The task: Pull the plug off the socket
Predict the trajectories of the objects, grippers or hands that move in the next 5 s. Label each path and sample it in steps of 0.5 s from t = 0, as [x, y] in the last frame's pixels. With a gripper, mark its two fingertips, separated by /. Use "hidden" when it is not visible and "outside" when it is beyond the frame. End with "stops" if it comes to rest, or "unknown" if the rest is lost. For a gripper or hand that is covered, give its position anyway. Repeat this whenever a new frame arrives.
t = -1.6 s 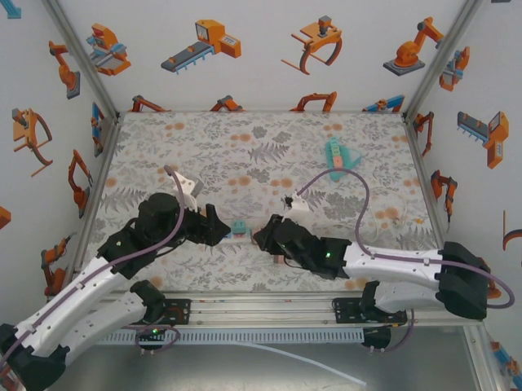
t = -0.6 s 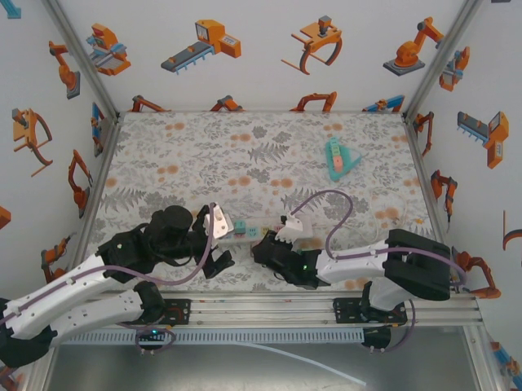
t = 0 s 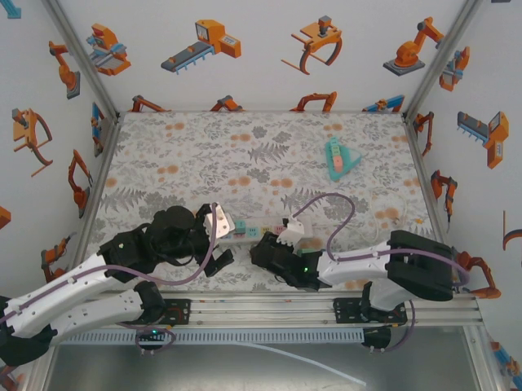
teal cube plug: [239, 228] [239, 228] [239, 228] [239, 228] [239, 228] [239, 228] [239, 228] [238, 227] [236, 226] [234, 218] [235, 214]
robot's left gripper: [228, 225]/[239, 253] [225, 221]/[238, 248] [205, 205]/[229, 222] [184, 206]/[210, 205] [192, 216]/[215, 211] [196, 222]/[216, 218] [203, 225]/[222, 221] [204, 224]/[221, 221] [205, 224]/[222, 221] [205, 224]/[222, 221] [196, 222]/[215, 219]
robot's right gripper: [259, 238]/[271, 243] [271, 230]/[283, 234] [265, 215]/[283, 207] [239, 220]/[246, 200] [233, 226]/[235, 208] [228, 230]/[229, 217] [228, 230]/[229, 218] [229, 229]/[229, 219] [228, 227]/[229, 218] [226, 222]/[227, 213] [234, 187]/[241, 182]

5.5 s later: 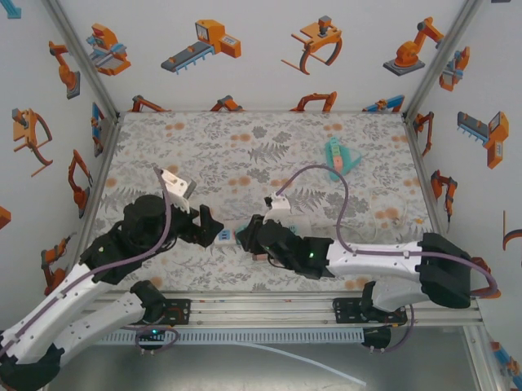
teal cube plug: [242, 235] [232, 253] [233, 255] stops
teal triangular socket: [341, 159] [341, 159] [341, 159] [341, 159] [341, 159] [341, 159] [341, 160] [335, 162] [320, 163] [278, 178] [263, 195]
salmon cube plug: [338, 162] [338, 162] [338, 162] [338, 162] [338, 162] [338, 162] hidden [332, 164] [317, 163] [287, 181] hidden
green cube plug: [336, 152] [336, 152] [336, 152] [336, 152] [336, 152] hidden hidden hidden hidden hidden [260, 197]
light teal cube plug: [334, 143] [334, 143] [334, 143] [334, 143] [334, 143] hidden hidden hidden hidden [258, 175] [249, 193]
robot's left gripper: [199, 202]/[220, 212] [205, 224]/[216, 259] [206, 234]/[212, 269] [207, 235]/[213, 270] [207, 235]/[213, 270] [207, 230]/[216, 264] [206, 227]/[216, 261] [204, 227]/[215, 262] [205, 228]/[215, 263] [206, 226]/[218, 258] [195, 197]/[222, 206]
robot's right gripper: [243, 220]/[252, 220] [232, 237]/[240, 237] [234, 240]/[242, 241] [234, 239]/[244, 241] [240, 237]/[253, 239] [261, 191]/[284, 191] [324, 132]/[344, 140] [327, 135]/[345, 141] [318, 138]/[326, 139] [269, 162]/[275, 157] [252, 199]/[252, 190]

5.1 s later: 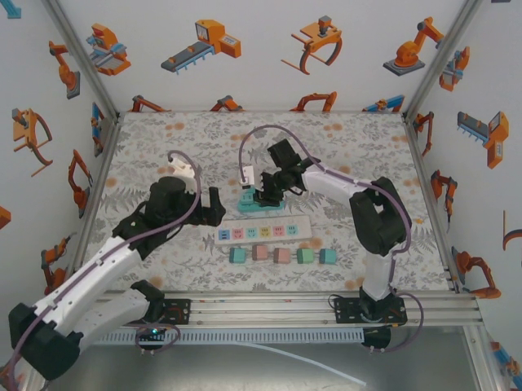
robot's left gripper: [195, 193]/[223, 198] [220, 145]/[244, 149] [239, 158]/[258, 162] [248, 176]/[262, 181] [250, 179]/[263, 184] [250, 179]/[263, 183] [250, 177]/[262, 182] stops
robot's right gripper: [251, 202]/[251, 190] [258, 184]/[258, 169] [265, 192]/[265, 178] [266, 199]/[266, 187] [265, 199]/[265, 191] [264, 197]/[264, 189] [264, 197]/[264, 189] [265, 199]/[265, 191] [265, 197]/[265, 189] [265, 198]/[265, 190] [262, 190]/[262, 181]

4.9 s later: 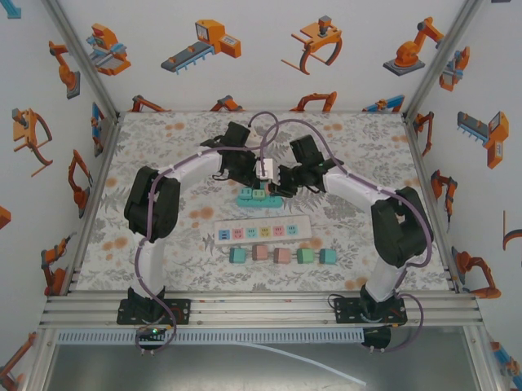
salmon cube plug: [273, 189] [271, 178] [303, 194] [307, 253] [304, 269] [303, 274] [307, 274] stops
robot's left gripper: [252, 174]/[264, 179] [250, 174]/[263, 178] [238, 146]/[254, 148] [246, 187]/[255, 209] [253, 240]/[248, 272] [256, 240]/[250, 272] [257, 239]/[252, 270] [259, 232]/[256, 263] [240, 162]/[258, 182] [227, 138]/[247, 143] [231, 158]/[248, 159]
robot's right gripper: [263, 191]/[263, 182] [264, 175]/[267, 167] [305, 181]/[313, 183] [310, 237]/[317, 242] [308, 257]/[314, 262] [307, 258]/[314, 265] [313, 259]/[322, 268] [319, 258]/[329, 266] [303, 214]/[320, 213] [256, 203]/[271, 181] [254, 194]/[261, 172]

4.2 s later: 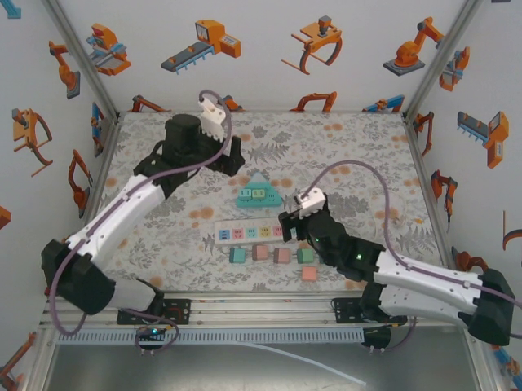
green cube plug: [259, 194] [259, 194] [259, 194] [259, 194] [259, 194] [259, 194] [259, 194] [259, 194] [259, 193] [254, 190] [251, 186]
robot's left gripper: [226, 139]/[247, 150] [224, 146]/[244, 149] [235, 164]/[251, 164] [240, 171]/[254, 169] [242, 177]/[253, 175] stops
robot's right gripper: [281, 206]/[303, 197] [257, 199]/[267, 177] [251, 195]/[256, 173] [250, 197]/[251, 181] [251, 197]/[251, 187] [251, 196]/[251, 188] [251, 196]/[251, 187] [251, 195]/[251, 187] [251, 195]/[251, 186] [251, 196]/[251, 188] [244, 188]/[244, 179]

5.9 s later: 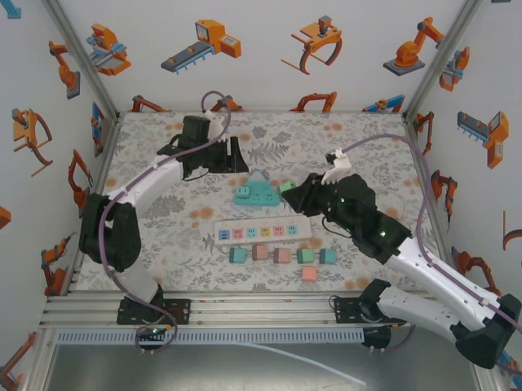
green cube plug: [286, 190] [287, 234] [281, 261] [281, 268] [281, 273] stops
robot's left gripper: [234, 158]/[248, 158] [239, 179]/[248, 198] [242, 233]/[237, 267] [242, 240]/[235, 275] [242, 238]/[235, 274] [242, 236]/[236, 271] [239, 212]/[243, 247] [254, 180]/[261, 210] [261, 177]/[264, 202] [255, 183]/[256, 199] [256, 186]/[256, 195]
robot's right gripper: [290, 178]/[298, 178] [295, 225]/[301, 228] [284, 250]/[290, 253] [285, 254]/[291, 258] [285, 257]/[295, 264] [292, 255]/[302, 262] [294, 197]/[315, 199] [270, 164]/[292, 166] [261, 172]/[280, 175] stops

